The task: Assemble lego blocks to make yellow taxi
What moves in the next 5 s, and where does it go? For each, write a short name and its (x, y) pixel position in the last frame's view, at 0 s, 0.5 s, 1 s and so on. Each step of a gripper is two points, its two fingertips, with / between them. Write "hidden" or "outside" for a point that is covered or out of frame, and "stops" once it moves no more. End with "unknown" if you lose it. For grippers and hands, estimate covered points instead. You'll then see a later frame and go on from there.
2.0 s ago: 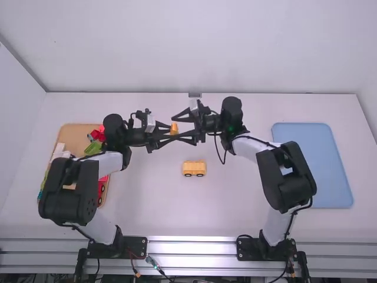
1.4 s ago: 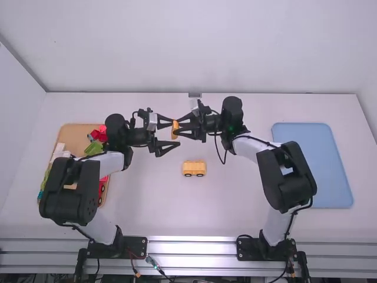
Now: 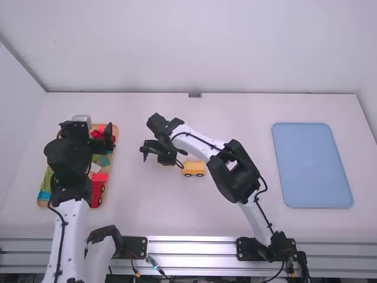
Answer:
small yellow lego block: (166, 160) (166, 165) hidden (168, 168) (168, 168) (168, 168) (168, 168) (168, 168) (168, 168) (168, 166) (171, 162)
robot's left gripper: (82, 122)/(111, 124) (72, 131)/(103, 129) (74, 129)/(103, 128) (84, 125)/(111, 125) (123, 133)/(140, 143) (166, 147)/(170, 168) (168, 156)/(170, 174) (168, 160)/(169, 173) (168, 165)/(169, 173) (168, 164)/(169, 170) (171, 158)/(171, 165)
robot's right gripper: (165, 163)/(166, 157) (164, 166)/(164, 160) (165, 169)/(165, 161) (163, 173)/(164, 152) (175, 141)/(180, 120) (191, 153)/(198, 131) (205, 166)/(209, 143) (204, 167)/(207, 144) (203, 168)/(206, 146) (204, 169)/(207, 147) (198, 175)/(202, 153)

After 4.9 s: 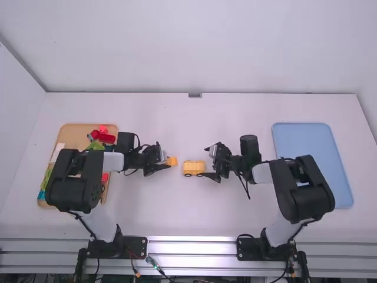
small yellow lego block: (170, 162) (175, 162) (182, 165) (187, 165) (188, 164) (188, 165) (190, 167) stops
robot's left gripper: (169, 159)/(170, 165) (173, 159)/(174, 166) (183, 162)/(183, 169) (189, 162)/(189, 169) (188, 160)/(188, 167) (188, 162)/(189, 168) (191, 165)/(191, 172) stops
robot's right gripper: (200, 173)/(204, 150) (196, 176)/(200, 155) (196, 177)/(197, 159) (197, 180)/(198, 161) (192, 176)/(193, 162) (193, 179)/(193, 166) (193, 178)/(192, 164) stops

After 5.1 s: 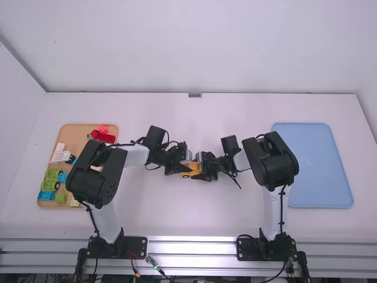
robot's left gripper: (192, 164)/(191, 170) (193, 164)/(193, 171) (196, 164)/(196, 170) (196, 163)/(196, 170) (196, 163)/(197, 169) (196, 162)/(197, 169) (196, 164)/(197, 172) (195, 163)/(196, 172) (194, 164)/(194, 172) (194, 162)/(195, 171) (184, 153)/(187, 174)

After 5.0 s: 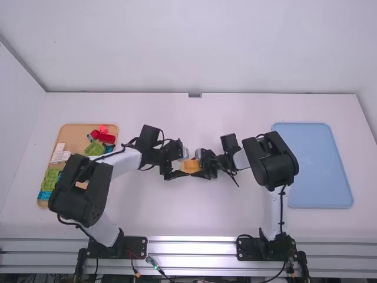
small yellow lego block: (191, 164) (206, 147) (240, 138) (299, 142) (296, 153) (297, 159) hidden hidden hidden hidden (297, 159)
yellow wheeled car base: (191, 167) (206, 150) (240, 142) (299, 148) (296, 158) (295, 160) hidden hidden hidden hidden (295, 160)
robot's left gripper: (184, 153)/(187, 174) (152, 128)/(164, 146) (121, 132)/(143, 133) (115, 136)/(137, 133) (116, 138)/(139, 136) (133, 119)/(158, 124) (123, 127)/(145, 130) (117, 151)/(131, 152) (124, 171)/(129, 172) (123, 164)/(123, 164) (121, 162)/(121, 162)
robot's right gripper: (192, 174)/(191, 161) (192, 166)/(193, 155) (242, 130)/(252, 122) (291, 150)/(305, 152) (283, 161)/(306, 165) (269, 131)/(296, 134) (258, 116)/(282, 117) (266, 119)/(283, 119) (269, 142)/(276, 142) (268, 162)/(268, 162) (268, 165)/(268, 165)

